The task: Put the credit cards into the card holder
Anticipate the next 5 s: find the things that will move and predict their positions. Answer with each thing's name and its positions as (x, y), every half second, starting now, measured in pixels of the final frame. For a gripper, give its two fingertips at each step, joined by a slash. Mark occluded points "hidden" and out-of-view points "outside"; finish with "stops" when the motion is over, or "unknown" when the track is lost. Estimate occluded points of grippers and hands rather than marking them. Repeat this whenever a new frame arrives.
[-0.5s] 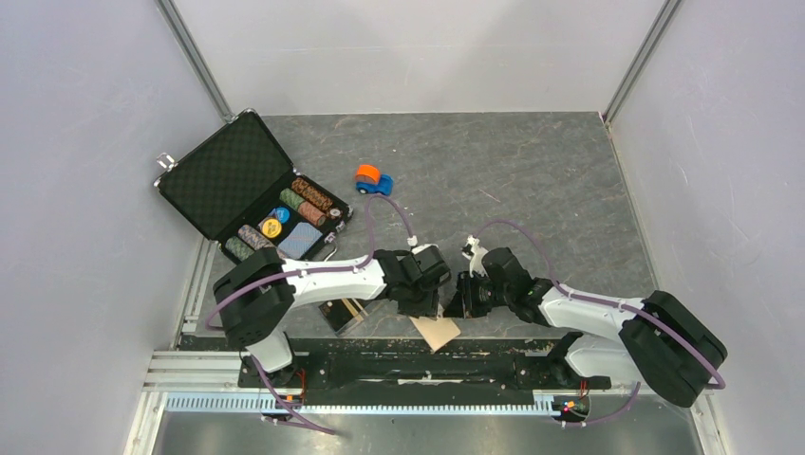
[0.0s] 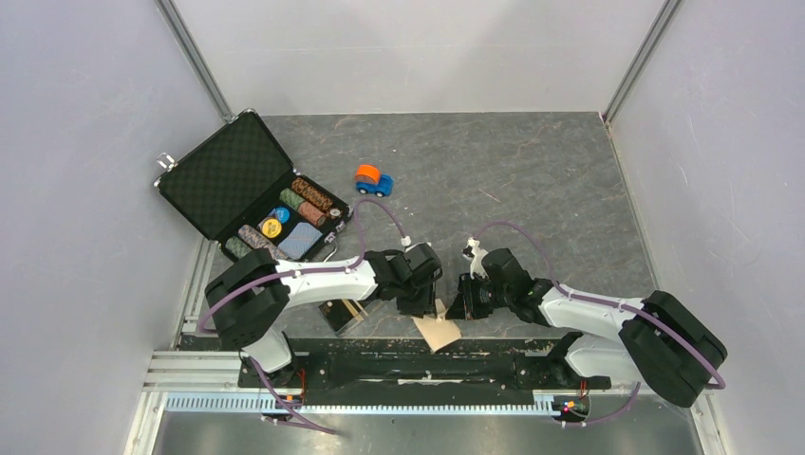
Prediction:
robot's left gripper: (425, 315)/(436, 315) (439, 320)/(449, 320) (437, 320)/(447, 320) (441, 321)/(441, 321) (437, 321)/(437, 321) stops

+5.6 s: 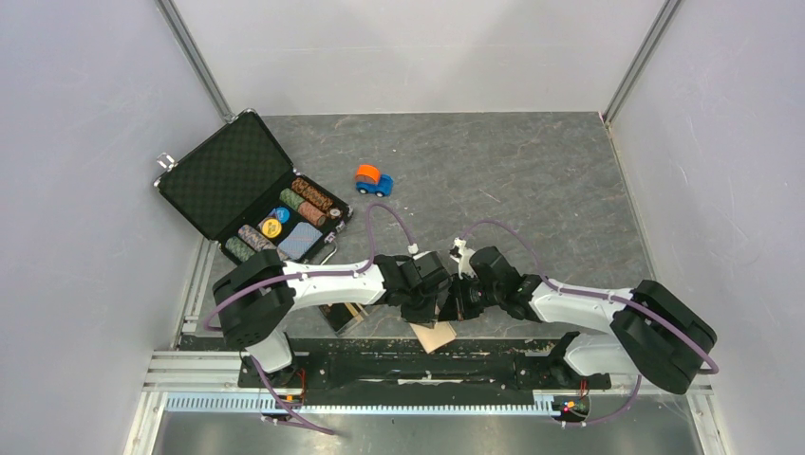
robot's left gripper: (432, 325)/(432, 325) (437, 322)/(437, 322) (434, 322)/(434, 322) (433, 324)/(433, 324) (432, 326)/(432, 326) (432, 325)/(432, 325) (423, 302)/(452, 303) (413, 247)/(434, 237) (314, 213)/(343, 203) (288, 234)/(320, 230) (284, 227)/(316, 224)
robot's right gripper: (438, 318)/(439, 318) (438, 313)/(439, 313) (438, 316)/(438, 316) (438, 317)/(438, 317) (438, 319)/(438, 319) (438, 318)/(438, 318) (449, 299)/(459, 297) (466, 275)/(496, 273) (529, 240)/(563, 246) (538, 247)/(572, 249) (538, 227)/(574, 228)

